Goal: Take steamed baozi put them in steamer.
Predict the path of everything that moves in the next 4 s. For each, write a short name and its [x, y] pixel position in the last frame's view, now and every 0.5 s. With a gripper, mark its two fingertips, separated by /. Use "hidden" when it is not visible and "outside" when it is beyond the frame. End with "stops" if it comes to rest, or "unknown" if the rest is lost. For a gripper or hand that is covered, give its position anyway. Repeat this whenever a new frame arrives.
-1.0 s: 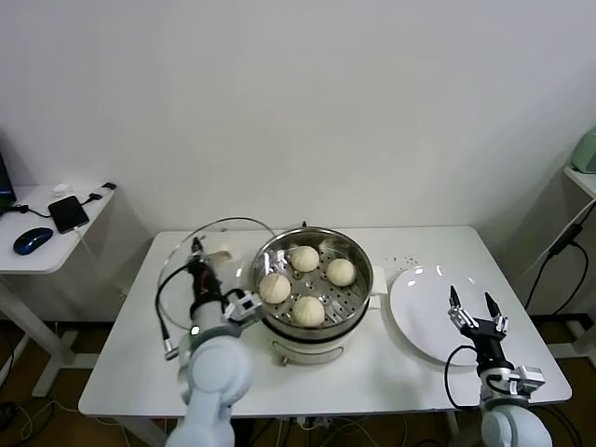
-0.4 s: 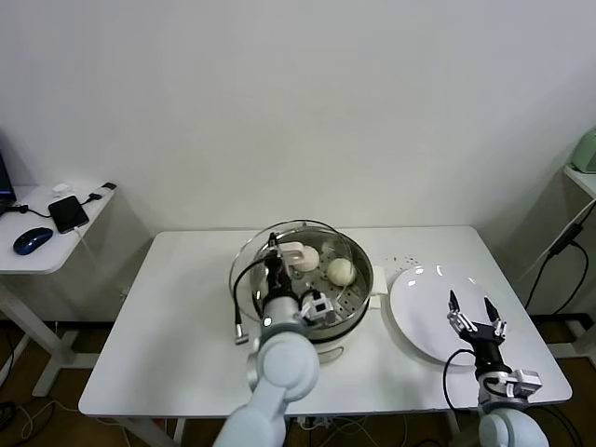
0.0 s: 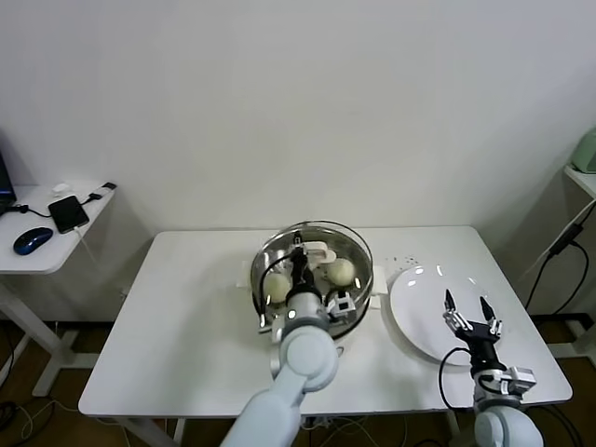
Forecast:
robot's left gripper: [296, 231]/[297, 234] [301, 232]/[301, 235] [300, 236]/[300, 239] [301, 237]/[301, 240] [300, 235]/[301, 246] [307, 238]/[312, 265] [291, 235]/[302, 264] [210, 239]/[236, 264] [192, 290]/[232, 302]
robot's right gripper: [480, 301]/[445, 293] [475, 300]/[441, 293] [475, 301]/[441, 294] [474, 302]/[440, 295] [474, 303]/[440, 295] [473, 303]/[440, 295] [468, 303]/[435, 297] [450, 311]/[416, 309] [438, 328]/[403, 330]

